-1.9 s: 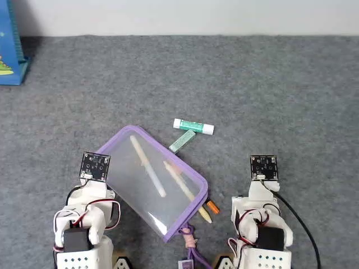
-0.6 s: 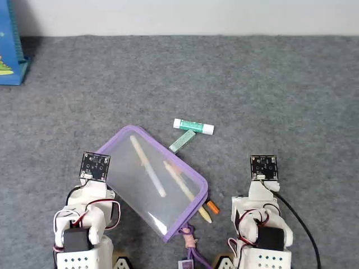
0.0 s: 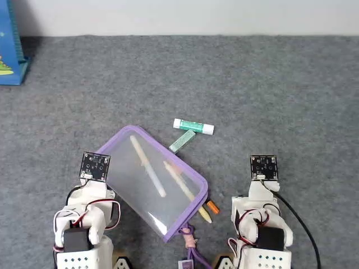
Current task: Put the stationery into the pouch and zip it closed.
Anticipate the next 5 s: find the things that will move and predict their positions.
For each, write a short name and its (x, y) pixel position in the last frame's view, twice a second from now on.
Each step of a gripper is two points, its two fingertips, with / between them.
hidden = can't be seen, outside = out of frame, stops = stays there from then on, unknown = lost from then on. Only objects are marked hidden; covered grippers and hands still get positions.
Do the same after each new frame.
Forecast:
purple mesh zipper pouch: (150, 180) (150, 180) (150, 180) (150, 180) (150, 180) (150, 180) (135, 174) (125, 170) stops
right gripper: (247, 198)/(251, 198) (247, 198)/(251, 198) (247, 198)/(251, 198) (241, 190)/(247, 189) (218, 194)/(223, 192) (197, 206)/(201, 202) (181, 202)/(186, 198) (174, 198)/(182, 191) (169, 218)/(185, 183) (171, 226)/(183, 202) (172, 233)/(181, 221)

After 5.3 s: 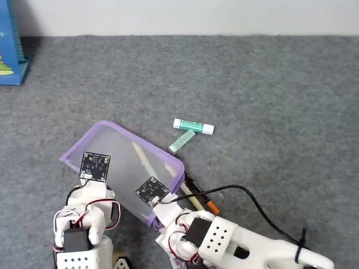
purple mesh zipper pouch: (125, 170) (126, 166) (127, 161) (131, 157) (132, 151) (132, 147) (132, 145) (130, 146) (124, 147) (110, 149) (98, 156)
left gripper: (103, 194)/(107, 195) (103, 194)/(107, 195) (103, 194)/(107, 195) (102, 194)/(107, 195) (90, 182)/(95, 182) (80, 163)/(94, 164) (97, 163)/(133, 167) (107, 163)/(149, 170) (106, 162)/(148, 169) (101, 162)/(132, 164) (93, 161)/(105, 161)
right gripper: (173, 237)/(179, 232) (176, 221)/(182, 216) (179, 207)/(185, 202) (176, 197)/(185, 190) (167, 181)/(177, 172) (158, 171)/(167, 163) (153, 171)/(162, 163) (150, 171)/(160, 163) (152, 170)/(163, 162) (161, 169)/(170, 163) (170, 176)/(177, 170)

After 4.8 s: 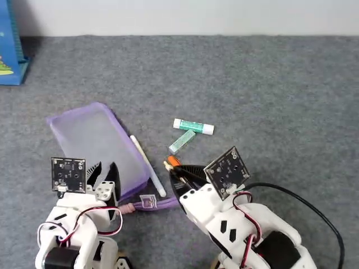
purple mesh zipper pouch: (98, 156) (98, 156) (98, 156) (98, 156) (104, 154) (107, 154) (107, 154) (106, 151) (105, 149) stops
cream and white pen: (148, 166) (148, 166) (148, 166) (148, 166) (154, 162) (159, 159) (159, 159) (158, 159) (158, 160) (155, 159) (154, 159)
left gripper: (100, 162)/(113, 162) (81, 161)/(92, 160) (66, 160)/(75, 159) stops
right gripper: (170, 170)/(174, 166) (170, 184)/(180, 175) (170, 197)/(182, 184) (165, 202)/(173, 194) (183, 186)/(188, 181) (182, 182)/(191, 173) (160, 196)/(174, 178) (152, 195)/(164, 180) (148, 190)/(155, 182) (151, 196)/(158, 188) (152, 195)/(158, 189)

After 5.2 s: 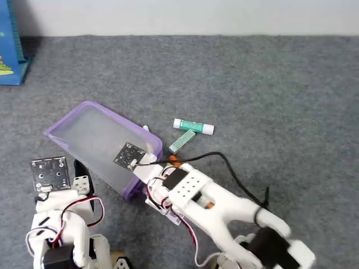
purple mesh zipper pouch: (105, 147) (107, 136) (107, 133) (108, 133) (113, 131) (140, 137) (143, 140) (147, 142) (142, 143) (134, 148) (126, 152)
left gripper: (67, 160)/(76, 159) (72, 162)/(90, 161) (82, 162)/(119, 161) (86, 162)/(120, 161) (89, 160)/(105, 160) (90, 160)/(95, 160) (89, 161)/(105, 163) (88, 162)/(115, 165) (93, 163)/(112, 167) (96, 169)/(104, 170) (90, 173)/(97, 171)
right gripper: (153, 194)/(158, 189) (149, 173)/(155, 168) (145, 170)/(152, 163) (141, 172)/(149, 165) (141, 182)/(150, 174) (156, 174)/(164, 167) (175, 171)/(183, 163) (193, 168)/(202, 160) (199, 168)/(208, 158) (204, 163)/(213, 153) (208, 157)/(220, 147)

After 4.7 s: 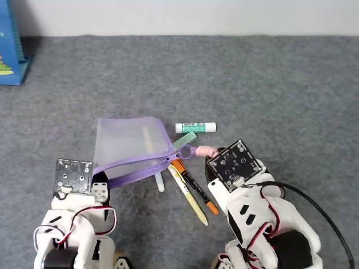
purple mesh zipper pouch: (131, 151) (122, 153) (113, 154) (104, 155) (104, 155) (104, 155) (103, 156) (103, 156) (103, 156) (103, 156) (107, 154)
green and white glue stick: (196, 128) (196, 128) (196, 128) (196, 128) (196, 128) (196, 128) (202, 136) (206, 141) (205, 141) (207, 148) (207, 154)
pale green lead case: (183, 142) (183, 142) (183, 142) (183, 142) (183, 142) (183, 142) (183, 142) (183, 142) (183, 142) (181, 145) (178, 150)
left gripper: (95, 173)/(103, 171) (86, 173)/(93, 171) (77, 173)/(84, 171) (68, 173)/(75, 171) (68, 173)/(75, 171) (68, 173)/(75, 171) (67, 173)/(74, 171) (67, 173)/(73, 171) (67, 173)/(73, 171) (67, 173)/(74, 171) (71, 167)/(78, 168)
right gripper: (208, 159)/(218, 149) (208, 156)/(221, 146) (207, 153)/(225, 144) (207, 150)/(228, 142) (199, 140)/(215, 127) (194, 135)/(200, 121) (209, 139)/(216, 127) (208, 141)/(222, 126) (202, 144)/(216, 131) (203, 154)/(214, 146) (203, 162)/(216, 153)

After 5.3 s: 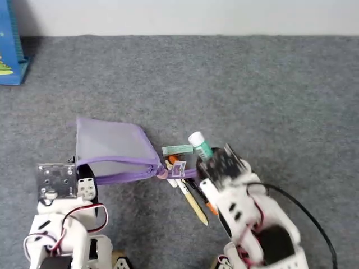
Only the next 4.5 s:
purple mesh zipper pouch: (113, 152) (113, 157) (112, 161) (112, 161) (112, 161) (112, 161) (111, 160) (107, 160) (97, 160) (87, 160)
green and white glue stick: (203, 149) (192, 145) (174, 142) (144, 138) (114, 135) (111, 134) (107, 142) (90, 159) (84, 164) (77, 168)
left gripper: (75, 157)/(81, 164) (69, 155)/(75, 159) (65, 155)/(71, 156) (65, 156)/(71, 157) (66, 157)/(72, 158) (66, 157)/(72, 158) (65, 157)/(71, 158) (61, 158)/(67, 159) (52, 162)/(58, 164) (43, 166)/(49, 168)
right gripper: (200, 160)/(214, 149) (184, 155)/(203, 141) (163, 150)/(184, 135) (133, 147)/(153, 132) (104, 145)/(122, 128) (101, 142)/(117, 127) (103, 146)/(121, 130) (118, 146)/(142, 122) (144, 154)/(163, 133) (170, 162)/(185, 145)

